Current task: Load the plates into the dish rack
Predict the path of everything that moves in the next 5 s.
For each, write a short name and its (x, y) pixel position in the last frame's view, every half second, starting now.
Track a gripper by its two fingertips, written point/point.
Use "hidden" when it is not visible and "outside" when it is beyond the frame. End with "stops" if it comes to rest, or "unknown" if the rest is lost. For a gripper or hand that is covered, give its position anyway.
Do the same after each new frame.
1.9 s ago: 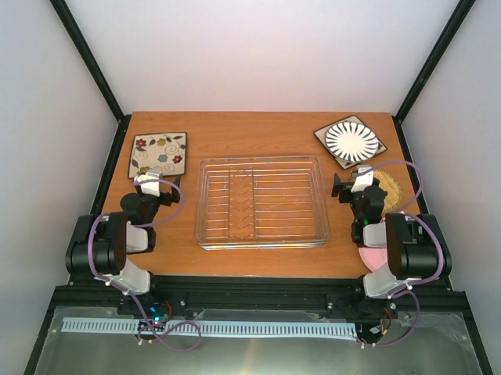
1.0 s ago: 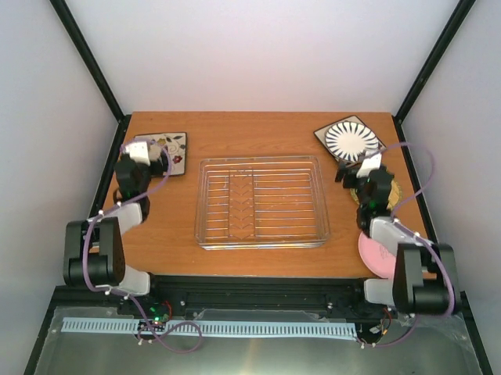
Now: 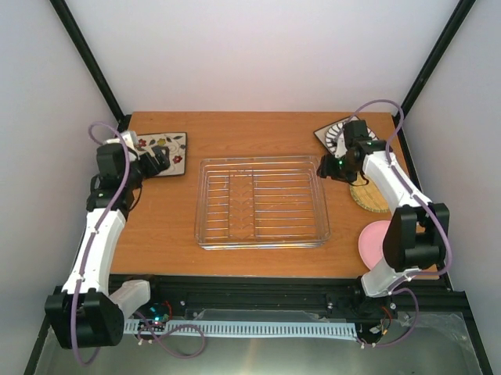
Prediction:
wire dish rack: (262, 202) (262, 202) (257, 186) (251, 170) (253, 160) (254, 161) (256, 167) (258, 173) (258, 173) (261, 172) (264, 174)
robot's left gripper: (144, 159)/(168, 149) (175, 192)/(198, 183) (163, 187)/(189, 178) (166, 193)/(190, 180) (186, 194)/(207, 179) (195, 185)/(215, 169) (208, 183)/(225, 170) (211, 183)/(229, 170) (217, 180)/(222, 177) (217, 173)/(218, 173) (224, 173)/(225, 173)
robot's right gripper: (318, 174)/(333, 176) (317, 182)/(319, 182) (315, 182)/(315, 182) (306, 180)/(307, 180) (301, 177)/(302, 179) (289, 178)/(293, 188) (291, 180)/(302, 199) (289, 177)/(303, 197) (290, 179)/(302, 199) (287, 176)/(297, 195) (291, 189)/(301, 209)

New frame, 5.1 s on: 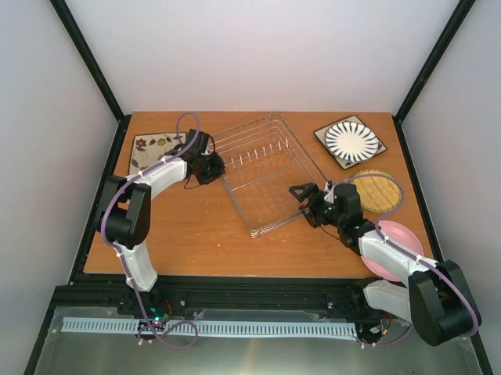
wire dish rack: (265, 174) (266, 176) (268, 177) (270, 177) (261, 172) (254, 169) (246, 166) stops
robot's left gripper: (224, 173)/(225, 173) (225, 173)/(226, 172) (229, 174)/(229, 174) (227, 169)/(228, 169) (212, 151)/(217, 149) (195, 153)/(208, 151) (193, 155)/(205, 152) (185, 153)/(199, 151) (186, 136)/(201, 133) (183, 140)/(196, 137) (184, 141)/(196, 138)
robot's right gripper: (290, 190)/(300, 209) (288, 195)/(293, 213) (306, 214)/(308, 240) (310, 197)/(327, 219) (306, 191)/(330, 207) (301, 191)/(326, 205) (290, 175)/(316, 183) (284, 162)/(310, 167) (287, 151)/(307, 153) (287, 141)/(300, 141) (281, 146)/(294, 145)

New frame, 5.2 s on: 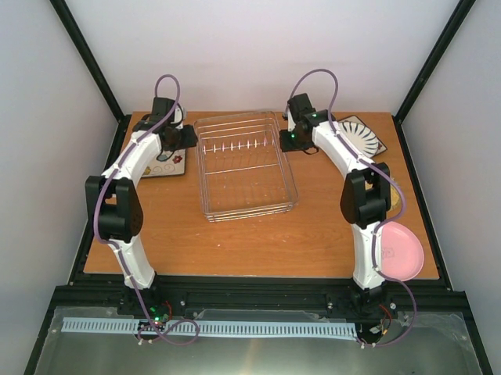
wire dish rack: (245, 166) (246, 165) (248, 164) (249, 163) (251, 157) (254, 150) (254, 148) stops
robot's left gripper: (184, 142)/(196, 139) (183, 143)/(195, 141) (183, 147)/(195, 144) (183, 148)/(195, 146) (172, 148)/(187, 144) (171, 148)/(186, 142) (172, 153)/(187, 148) (172, 153)/(187, 148) (172, 153)/(187, 148) (163, 154)/(179, 146) (126, 171)/(140, 155)
robot's right gripper: (281, 148)/(292, 147) (282, 151)/(289, 150) (285, 150)/(286, 150) (290, 150)/(291, 150) (296, 142)/(300, 143) (296, 139)/(300, 140) (299, 132)/(301, 132) (299, 140)/(303, 140) (301, 138)/(302, 138) (297, 136)/(308, 135) (301, 119)/(328, 120)

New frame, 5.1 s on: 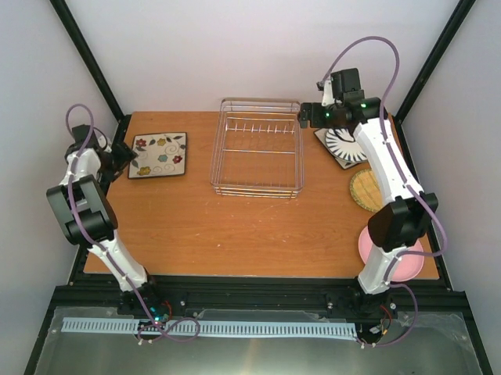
square floral plate: (158, 155) (158, 155) (158, 155) (158, 155) (158, 155) (160, 155) (164, 155) (166, 158) (165, 165) (164, 174) (164, 188)
robot's left gripper: (123, 171)/(138, 155) (121, 166)/(135, 155) (125, 171)/(140, 160) (130, 172)/(141, 163) (131, 172)/(139, 165) (136, 172)/(138, 169) (142, 176)/(144, 174) (146, 177)/(147, 176) (146, 182)/(147, 181) (147, 196)/(147, 195) (149, 212)/(150, 211)
robot's right gripper: (298, 118)/(327, 119) (292, 137)/(317, 139) (291, 136)/(316, 137) (291, 135)/(316, 137) (291, 135)/(315, 137) (291, 136)/(315, 138) (289, 138)/(313, 140) (283, 140)/(304, 142) (258, 144)/(276, 145) (241, 165)/(259, 168) (245, 209)/(259, 221)

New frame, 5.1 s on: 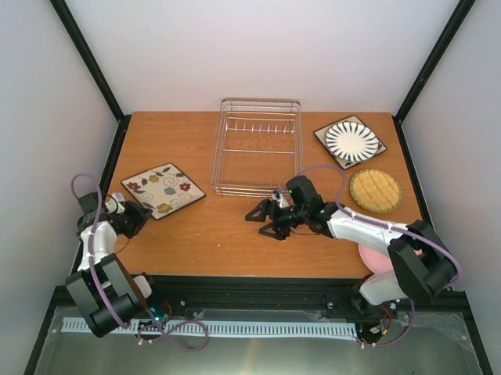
square floral plate: (164, 191) (175, 202) (180, 206) (184, 207) (187, 208) (186, 208) (187, 209) (185, 218) (183, 226) (194, 229) (207, 231)
robot's left gripper: (150, 212)/(150, 211) (171, 233)/(171, 232) (180, 242)/(181, 240) (185, 241)/(185, 239) (187, 238)/(187, 237) (188, 241)/(189, 234) (182, 238)/(188, 214) (184, 244)/(189, 219) (174, 258)/(187, 235) (162, 258)/(177, 234) (150, 242)/(166, 218)
robot's right gripper: (246, 217)/(258, 230) (226, 220)/(236, 232) (212, 227)/(221, 236) (200, 225)/(208, 232) (199, 225)/(203, 228) (200, 225)/(203, 227) (200, 225)/(203, 227) (203, 230)/(207, 231) (204, 239)/(207, 240) (216, 241)/(219, 242) (231, 244)/(234, 245)

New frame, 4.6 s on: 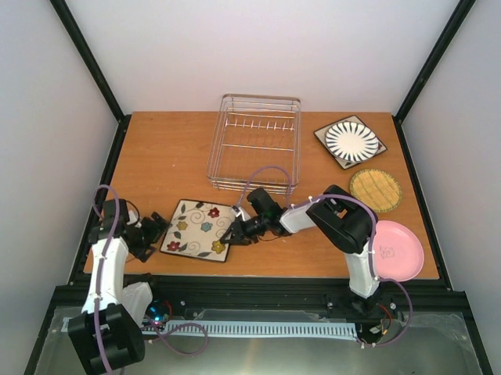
square floral plate: (199, 230) (210, 232) (221, 231) (227, 223) (228, 224) (229, 210) (231, 180) (252, 135) (275, 114) (290, 104) (299, 105)
robot's left gripper: (155, 248)/(171, 224) (149, 233)/(165, 210) (151, 219)/(166, 197) (151, 212)/(167, 191) (151, 210)/(167, 190) (150, 209)/(167, 189) (150, 208)/(167, 188) (175, 170)/(195, 158) (187, 155)/(208, 145) (191, 153)/(212, 143) (203, 147)/(223, 140)
robot's right gripper: (222, 242)/(225, 243) (233, 242)/(237, 242) (244, 240)/(248, 240) (247, 225)/(250, 224) (246, 214)/(247, 214) (249, 205)/(250, 205) (244, 173)/(246, 173) (272, 125)/(273, 125) (293, 108)/(295, 108) (295, 93)/(297, 93) (318, 94)/(320, 94)

